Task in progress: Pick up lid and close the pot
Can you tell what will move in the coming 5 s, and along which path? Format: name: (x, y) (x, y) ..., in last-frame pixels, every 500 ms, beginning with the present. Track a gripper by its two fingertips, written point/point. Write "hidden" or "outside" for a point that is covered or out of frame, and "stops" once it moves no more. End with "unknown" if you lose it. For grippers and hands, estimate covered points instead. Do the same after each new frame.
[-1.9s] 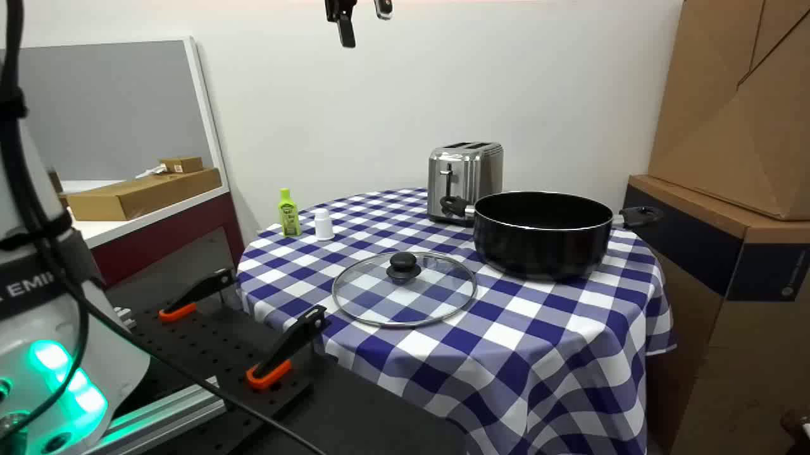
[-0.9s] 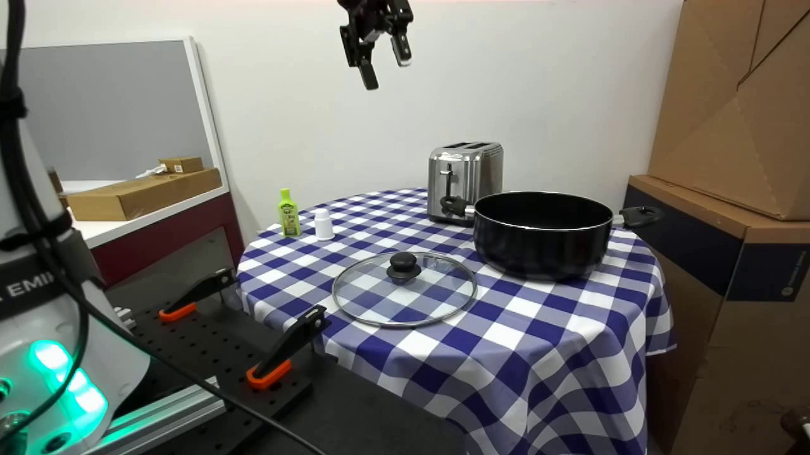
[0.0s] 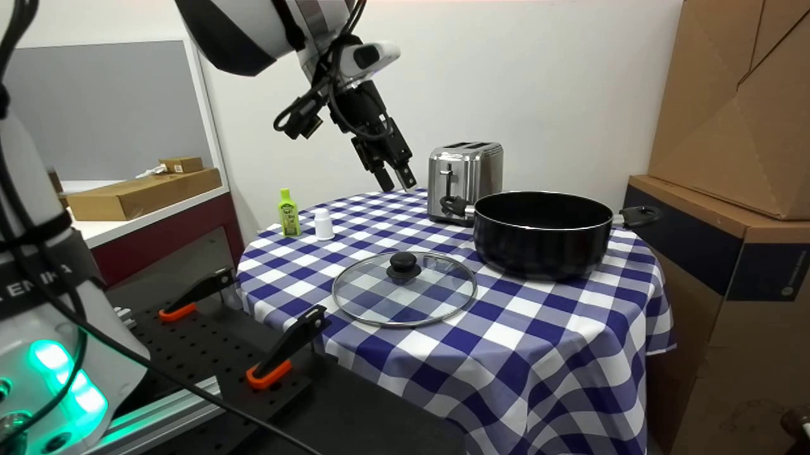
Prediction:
glass lid with black knob: (404, 287) (404, 287) (404, 287) (405, 285) (403, 281) (394, 280) (385, 279) (383, 279) (383, 279) (367, 272) (363, 242)
gripper: (413, 190)/(391, 190) (406, 240)/(386, 231) (421, 264)/(400, 253) (419, 274)/(406, 265) (418, 266)/(406, 259) (408, 263)/(397, 255) (396, 263)/(383, 253) (394, 263)/(374, 249) (391, 263)/(379, 256) (378, 258)/(366, 250) (366, 228)/(354, 222)

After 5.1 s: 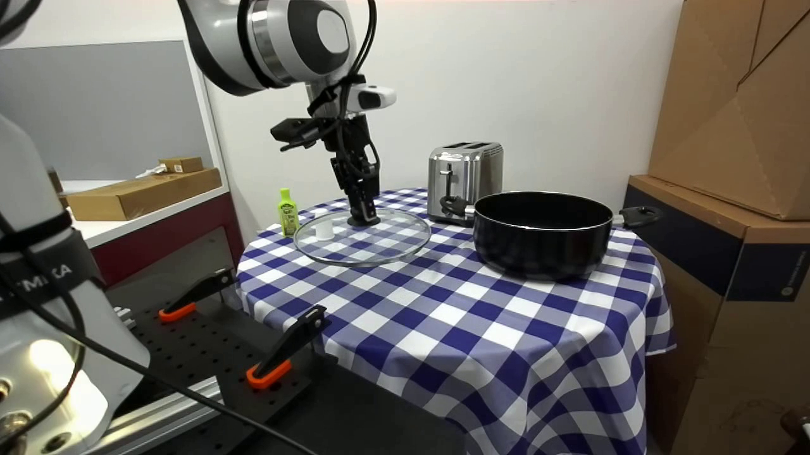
glass lid with black knob: (362, 234) (385, 172) (415, 109) (485, 114) (526, 129) (544, 149) (544, 169) (544, 190) (544, 198) stops
gripper: (371, 219)/(359, 213) (393, 151)/(380, 149) (422, 87)/(407, 90) (491, 88)/(474, 92) (542, 105)/(523, 108) (553, 130)/(533, 132) (549, 156)/(531, 156) (552, 175)/(533, 175) stops

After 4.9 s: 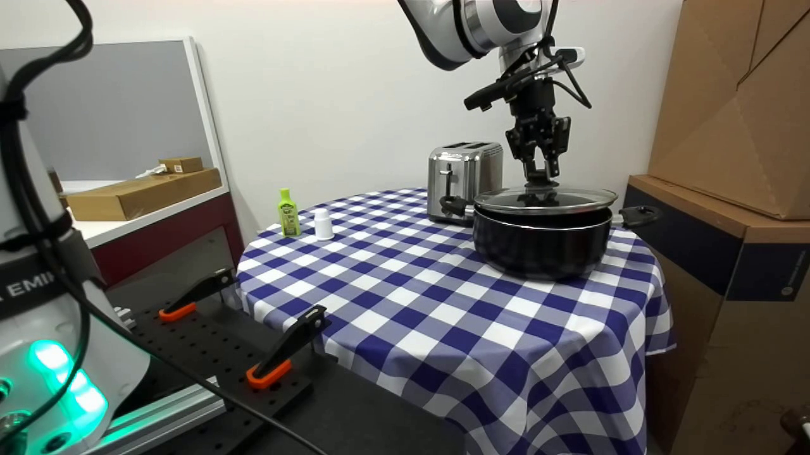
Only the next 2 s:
gripper: (552, 180)/(534, 180) (551, 181)/(533, 181) (543, 185)/(527, 184) (543, 189)/(526, 185) (539, 180)/(510, 173)

